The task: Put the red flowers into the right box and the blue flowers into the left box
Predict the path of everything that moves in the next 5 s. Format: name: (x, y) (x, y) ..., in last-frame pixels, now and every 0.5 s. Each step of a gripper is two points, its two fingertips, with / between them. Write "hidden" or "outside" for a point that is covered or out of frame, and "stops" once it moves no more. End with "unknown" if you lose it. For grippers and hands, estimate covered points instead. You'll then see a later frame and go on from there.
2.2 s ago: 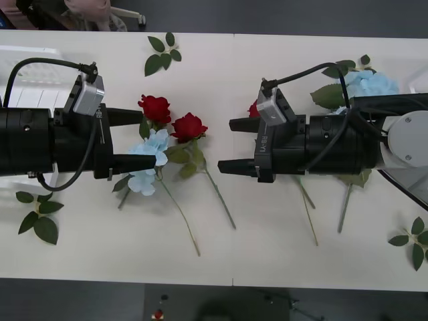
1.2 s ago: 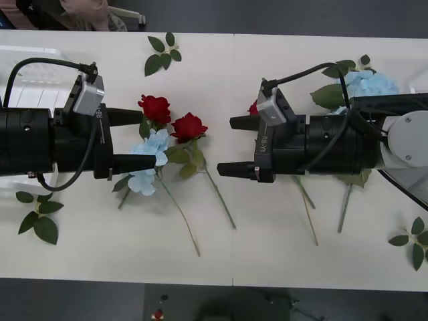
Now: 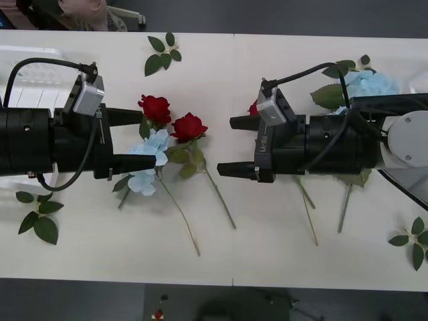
red rose: (145, 142) (145, 142) (145, 142) (145, 142) (145, 142) (145, 142) (146, 144) (147, 146) (152, 141) (142, 118) (195, 67)
red rose: (361, 166) (361, 166) (361, 166) (361, 166) (361, 166) (361, 166) (361, 166) (361, 166) (361, 166) (366, 167) (394, 144)
blue hydrangea: (359, 144) (359, 144) (359, 144) (359, 144) (359, 144) (359, 144) (359, 144) (359, 144) (358, 144) (360, 144) (353, 138)
left gripper: (143, 117)/(156, 162) (143, 117)/(156, 162) (100, 104)/(116, 133) (81, 102)/(97, 115) (102, 114)/(114, 118) (122, 124)/(133, 127) (135, 126)/(146, 130) (148, 127)/(159, 132) (156, 128)/(160, 131) (147, 110)/(151, 113) (191, 42)/(195, 45)
right gripper: (230, 123)/(217, 169) (231, 126)/(218, 172) (325, 121)/(342, 151) (387, 123)/(414, 136) (397, 135)/(411, 135) (392, 139)/(405, 140) (376, 140)/(389, 142) (361, 141)/(373, 145) (356, 142)/(364, 145) (362, 143)/(366, 146) (390, 122)/(393, 125)

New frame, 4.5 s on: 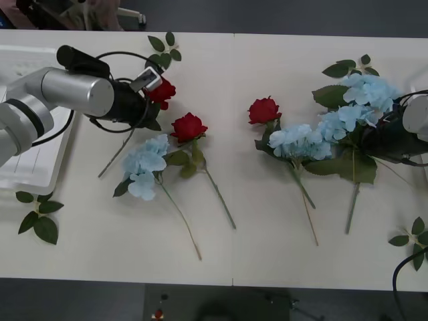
red rose: (142, 118) (195, 67) (244, 39) (271, 44) (272, 45) (272, 45) (272, 45) (272, 45) (269, 43) (267, 43) (269, 46)
red rose: (366, 167) (394, 144) (411, 130) hidden hidden hidden hidden hidden hidden hidden hidden
blue hydrangea: (360, 144) (353, 138) (349, 136) stops
left gripper: (147, 110)/(151, 113) (191, 42)/(195, 45) (237, 5)/(241, 8) (265, 10)/(269, 14) (266, 11)/(270, 15) (266, 11)/(270, 15) (266, 11)/(270, 15) (266, 11)/(270, 15) (266, 11)/(270, 15) (265, 11)/(274, 13) (262, 10)/(282, 8)
right gripper: (362, 143)/(366, 146) (390, 122)/(393, 125) (407, 110)/(409, 112) outside outside outside outside (327, 100)/(351, 91) (249, 84)/(271, 73) (218, 72)/(239, 63) (226, 76)/(240, 71)

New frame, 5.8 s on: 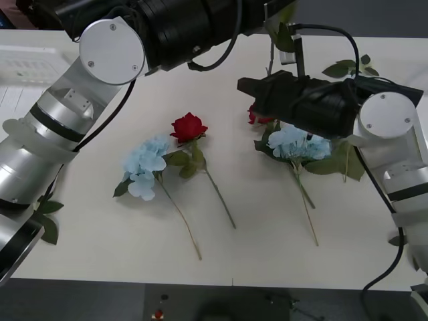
red rose: (273, 50) hidden hidden hidden (425, 107) hidden hidden hidden hidden hidden (425, 107)
blue hydrangea: (153, 183) (153, 183) (153, 183) (153, 183) (154, 182) (126, 157) (79, 116) (32, 75) (16, 93) (18, 116) (19, 116)
blue hydrangea: (358, 109) (358, 109) (358, 109) (358, 109) (358, 109) (357, 109) (355, 108) (352, 107) (349, 105) (347, 102) (364, 79)
blue hydrangea: (350, 137) (350, 137) (350, 137) (350, 137) (350, 137) (349, 136) (347, 135) (346, 134) (342, 131) (339, 127) (349, 116)
left gripper: (257, 8)/(296, 0) (213, 78)/(243, 78) (169, 148)/(190, 155) (152, 170)/(171, 179) (155, 173)/(168, 180) outside outside outside outside (67, 83)/(85, 92) (133, 113)/(150, 120)
right gripper: (238, 84)/(242, 84) outside outside outside outside outside outside (339, 122)/(352, 123) (337, 116)/(347, 118) (338, 108)/(344, 111) (357, 92)/(361, 94)

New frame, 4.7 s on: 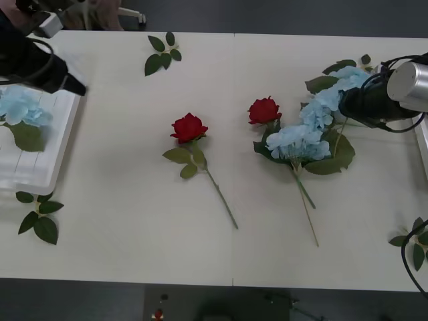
red rose: (197, 159) (197, 159) (197, 159) (197, 159) (197, 159) (197, 159) (196, 159) (196, 159) (199, 149) (217, 103) (236, 57)
blue hydrangea: (347, 100) (374, 66) (404, 44) (378, 81) (365, 107) (368, 109) (366, 110) (363, 113) (365, 107) (382, 71) (399, 34)
blue hydrangea: (338, 126) (356, 109) (373, 112) (378, 153) (383, 171) (383, 171) (381, 171) (379, 173) (377, 174) (371, 173) (366, 171)
left gripper: (67, 83)/(85, 92) (177, 134)/(194, 139) (187, 146)/(210, 148) (195, 129)/(216, 129) (181, 114)/(196, 112) (169, 119)/(183, 119) (176, 130)/(188, 131) (184, 140)/(193, 141) (195, 139)/(201, 140) (216, 97)/(222, 96) (237, 54)/(242, 53)
right gripper: (340, 106)/(344, 109) (369, 83)/(372, 84) (398, 67)/(401, 68) (391, 81)/(399, 83) (385, 98)/(399, 99) (383, 110)/(399, 102) (375, 116)/(389, 108) (364, 122)/(372, 120) (358, 119)/(362, 122) (371, 80)/(374, 82) (384, 40)/(387, 42)

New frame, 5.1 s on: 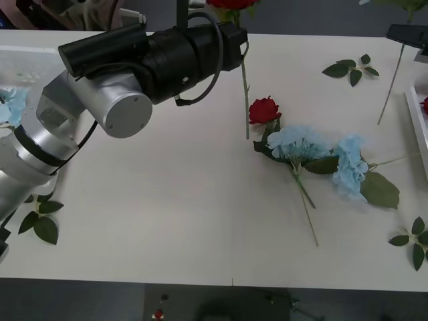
red rose: (239, 48) (260, 48) (281, 48) (281, 48) (281, 48) (281, 48) (279, 48) (277, 47) (274, 47) (274, 47) (337, 49)
blue hydrangea: (403, 27) (385, 43) (368, 59) (361, 87) (358, 84) stops
left gripper: (241, 45)/(246, 44) (260, 40)/(265, 38) (279, 35)/(285, 31) (279, 35)/(285, 31) (279, 35)/(285, 31) (279, 35)/(285, 31) (279, 35)/(285, 31) (279, 35)/(285, 31) (279, 35)/(285, 31) (266, 37)/(298, 19) (213, 37)/(251, 32)
right gripper: (387, 32)/(390, 34) (375, 49)/(378, 51) (363, 67)/(366, 68) (367, 82)/(381, 82) (385, 98)/(400, 98) (388, 68)/(395, 84) (330, 82)/(338, 89) (272, 96)/(281, 94) (231, 104)/(234, 104) (233, 104)/(236, 103) (299, 105)/(303, 104)

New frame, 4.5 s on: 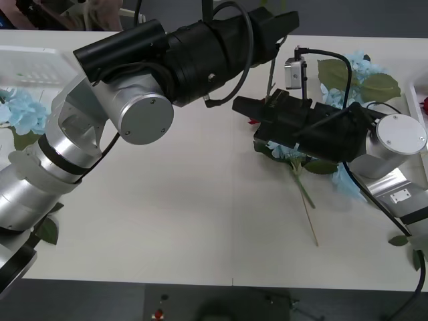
red rose: (274, 47) (337, 49) (425, 33) hidden hidden hidden hidden hidden hidden hidden hidden
blue hydrangea: (358, 84) (358, 84) (358, 84) (358, 84) (358, 84) (358, 84) (358, 84) (358, 84) (374, 97) (382, 102) (384, 117)
left gripper: (266, 37)/(298, 19) (213, 37)/(251, 32) (174, 105)/(210, 126) (172, 106)/(205, 144) (170, 106)/(202, 143) stops
right gripper: (233, 104)/(236, 103) (299, 105)/(303, 104) outside outside outside outside (413, 53)/(427, 72) (369, 81)/(389, 104) (363, 109)/(381, 119) (385, 121)/(395, 125) (404, 151)/(408, 156)

